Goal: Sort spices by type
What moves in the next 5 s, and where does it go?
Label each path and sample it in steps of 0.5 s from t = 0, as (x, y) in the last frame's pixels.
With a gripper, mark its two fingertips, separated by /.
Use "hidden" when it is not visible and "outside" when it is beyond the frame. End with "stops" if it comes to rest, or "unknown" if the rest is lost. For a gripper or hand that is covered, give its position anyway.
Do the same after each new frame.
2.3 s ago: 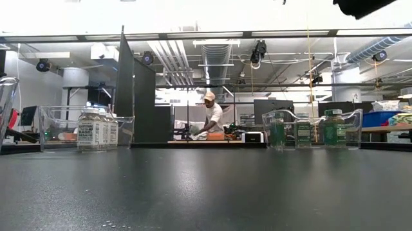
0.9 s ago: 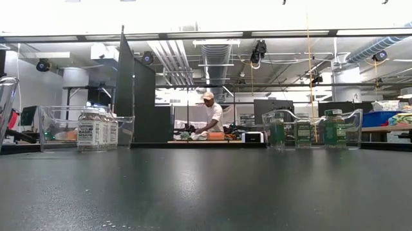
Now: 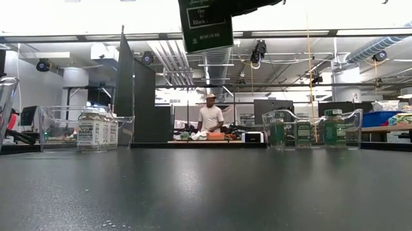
right gripper: (205, 13)/(206, 20) (204, 14)/(206, 21) (206, 8)/(208, 17) (222, 1)/(228, 19) outside outside outside outside (160, 17)/(159, 35) (153, 7)/(154, 10) (153, 10)/(154, 13)

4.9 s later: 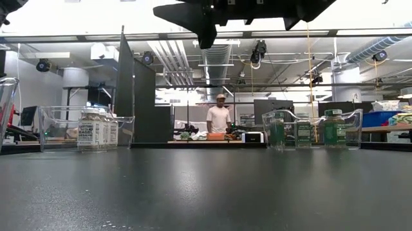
left gripper: outside outside outside outside outside outside outside outside outside (84, 4)/(89, 11) (95, 21)/(99, 27)
right gripper: (153, 10)/(154, 13) (154, 10)/(154, 13) (154, 6)/(155, 15) (153, 3)/(155, 17) (153, 0)/(155, 18) outside outside outside outside outside outside

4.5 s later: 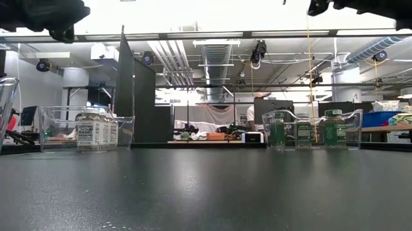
left gripper: (84, 4)/(89, 11) (95, 21)/(99, 27) (101, 33)/(104, 38) (100, 39)/(102, 42) (102, 50)/(104, 53) (104, 54)/(105, 56) (104, 57)/(106, 59) (105, 60)/(106, 62) (105, 62)/(107, 64) (106, 64)/(107, 66) (106, 65)/(107, 67)
right gripper: outside outside outside outside (342, 0)/(341, 3) (329, 31)/(328, 35) stops

